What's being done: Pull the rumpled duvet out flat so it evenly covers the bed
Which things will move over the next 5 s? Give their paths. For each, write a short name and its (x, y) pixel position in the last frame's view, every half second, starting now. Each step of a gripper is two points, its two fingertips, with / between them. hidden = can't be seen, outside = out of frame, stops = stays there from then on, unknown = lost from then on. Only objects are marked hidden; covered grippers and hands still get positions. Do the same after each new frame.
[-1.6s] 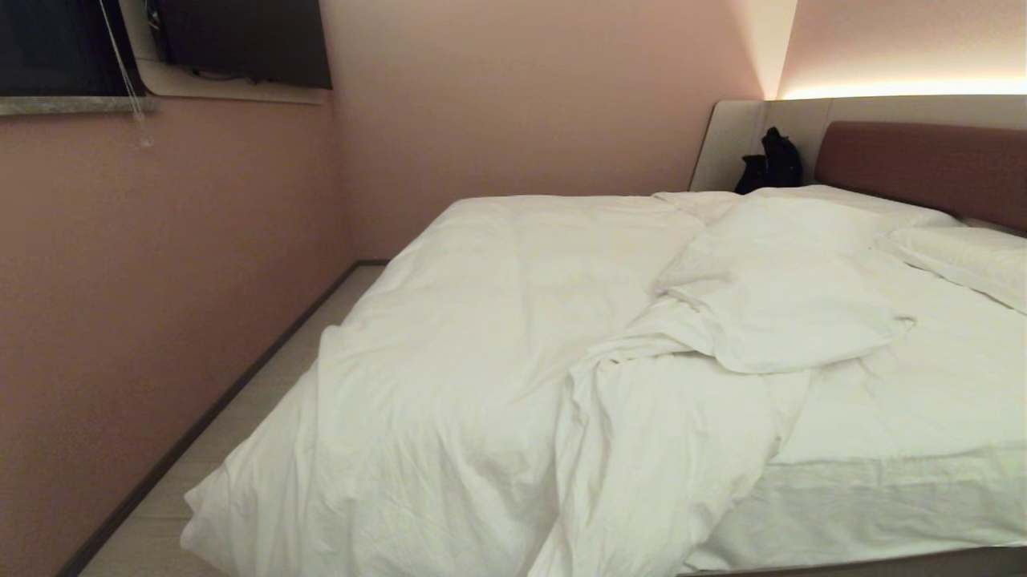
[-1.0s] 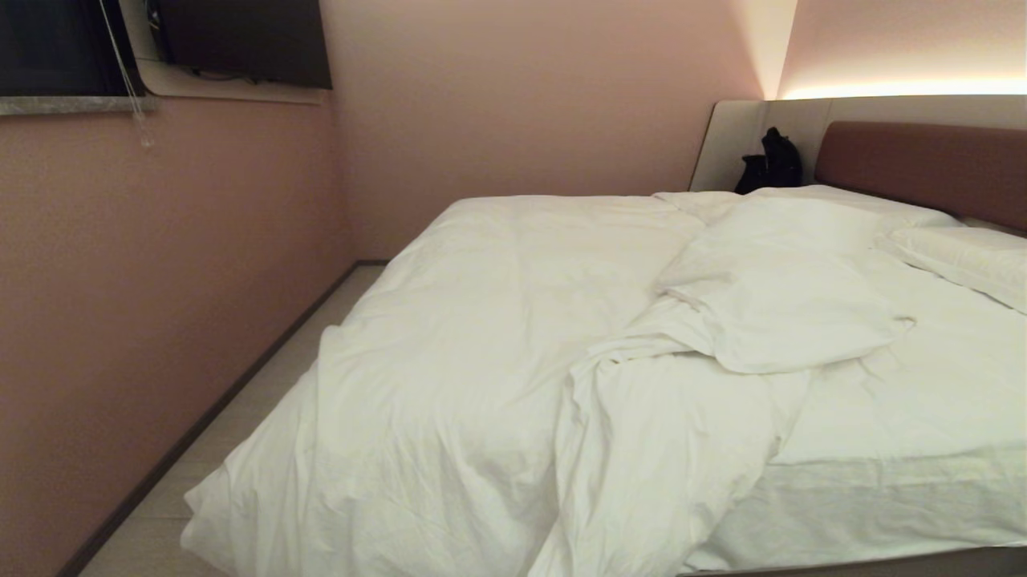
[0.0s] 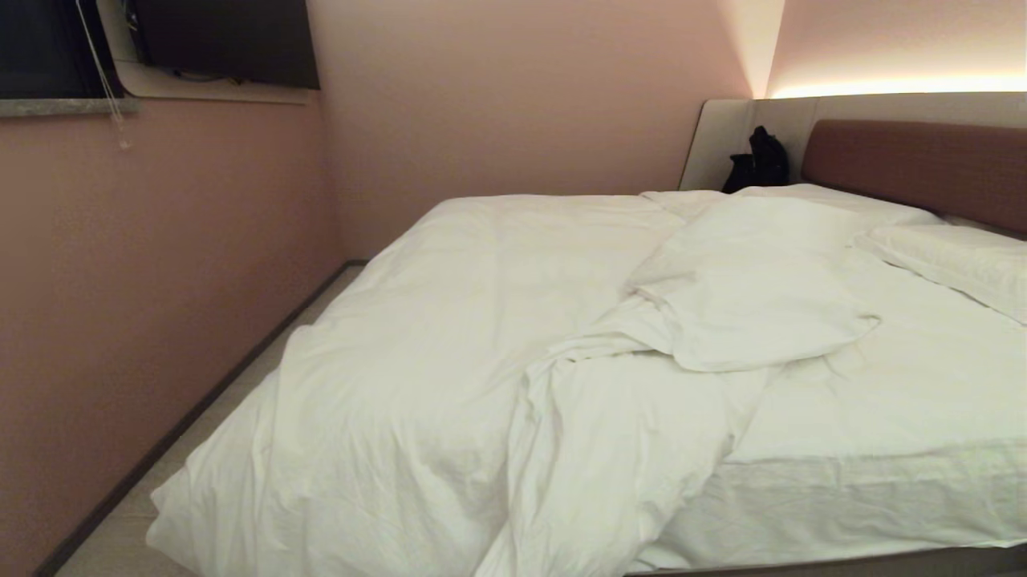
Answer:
white duvet: (507, 372) (461, 372) (415, 372) (371, 372) (332, 372) (318, 372) stops

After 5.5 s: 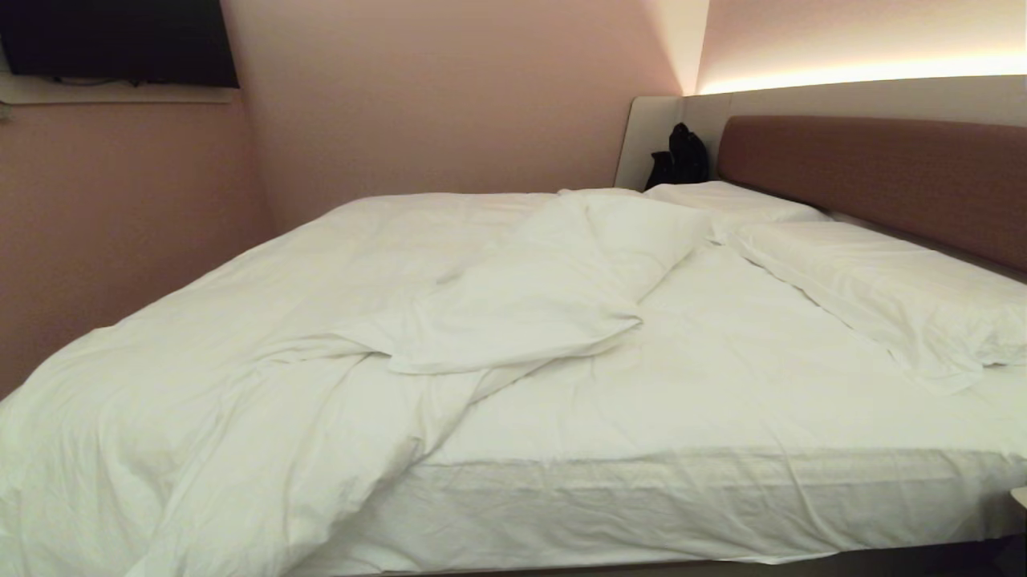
robot's left gripper: outside outside outside (172, 297)/(175, 297) (294, 273)/(296, 273) (361, 296)/(363, 296) (395, 311)/(397, 311) (405, 327)/(406, 327) (407, 333)/(408, 333) (402, 336)/(417, 335) (398, 338)/(434, 326)

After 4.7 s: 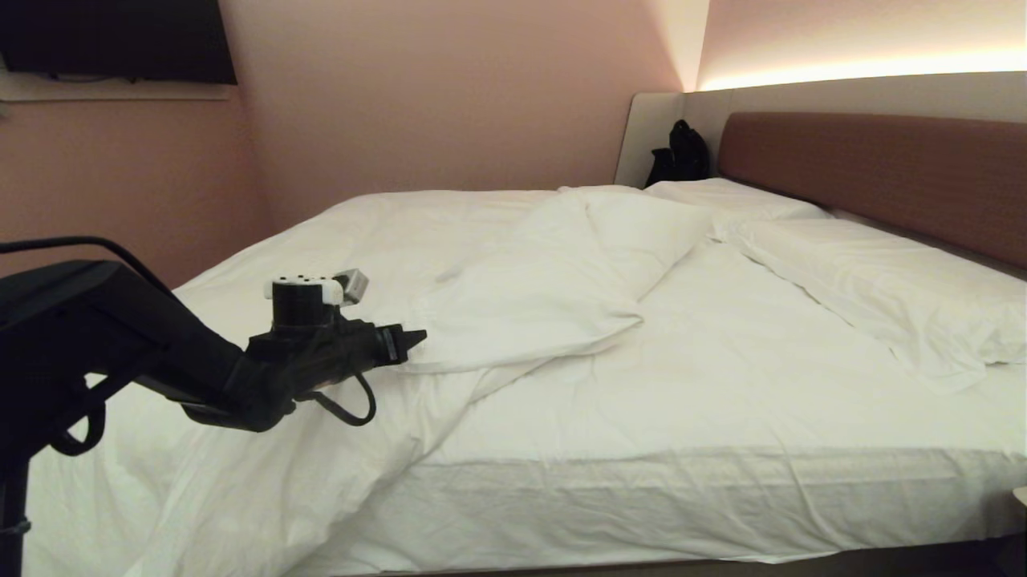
robot's left gripper: (399, 336)/(427, 331) (397, 340)/(437, 323) (399, 340)/(442, 318) (389, 341)/(438, 325) (397, 341)/(446, 324) (402, 339)/(450, 319) (391, 351)/(437, 318) (387, 363)/(427, 313) (401, 367)/(437, 317) (411, 363)/(447, 315) (411, 360)/(448, 313)

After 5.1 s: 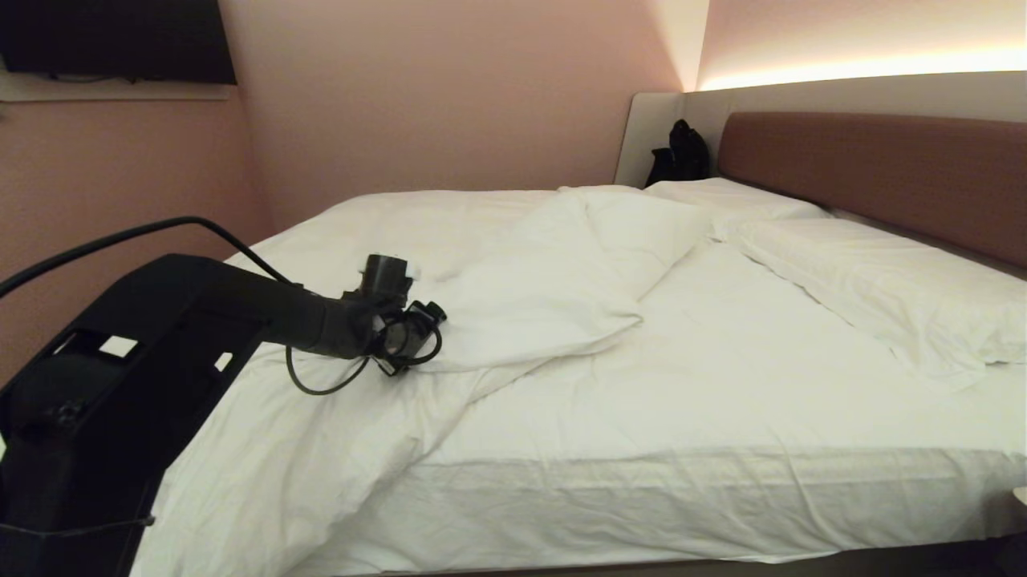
white duvet: (315, 372) (315, 372) (315, 372) (315, 372) (315, 372) (319, 371) (323, 370) (340, 369) (360, 370) (385, 375) (408, 383)
robot's left gripper: (409, 360)/(446, 313) (409, 354)/(445, 309) (416, 347)/(450, 301) (418, 346)/(451, 301) (426, 337)/(441, 317) (437, 329)/(438, 326) (468, 317)/(470, 315) (526, 295)/(528, 292) (561, 267)/(563, 264) (626, 273)/(629, 269) (684, 322)/(688, 318)

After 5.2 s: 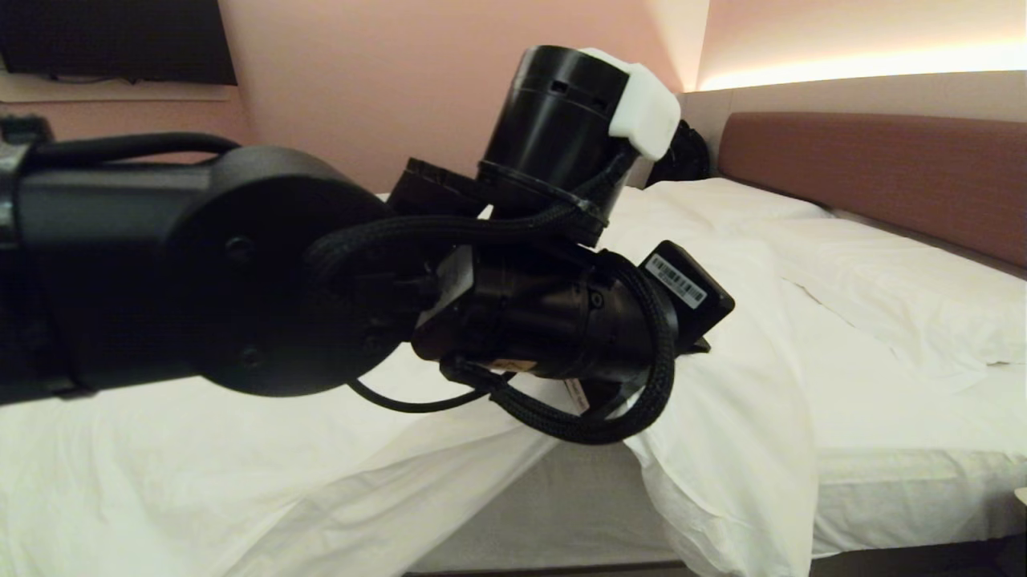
white duvet: (416, 386) (428, 391) (436, 395) (440, 396) (440, 396) (443, 398) stops
robot's left gripper: (713, 349)/(718, 344) (767, 386)/(773, 382) (799, 417)/(805, 413) (795, 421)/(802, 417) (780, 431)/(817, 410) (750, 454)/(847, 397) (734, 474)/(846, 411) (743, 464)/(852, 396) (732, 494)/(837, 434) (724, 511)/(830, 455) (661, 538)/(770, 502)

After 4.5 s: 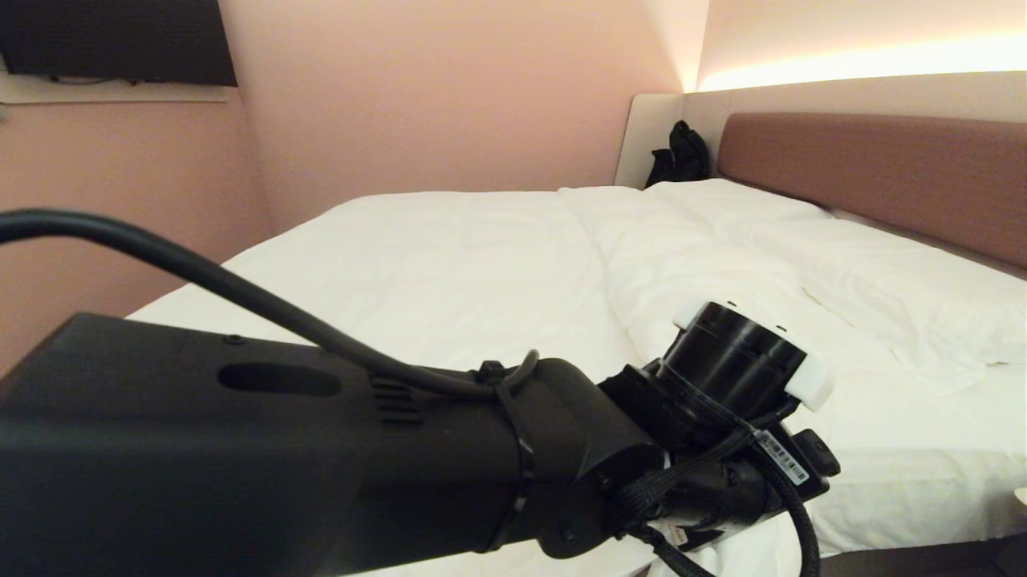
robot's left gripper: (723, 511)/(829, 456) (656, 544)/(765, 510) outside outside (460, 461)/(535, 471) (216, 293)/(220, 292) outside outside outside outside outside

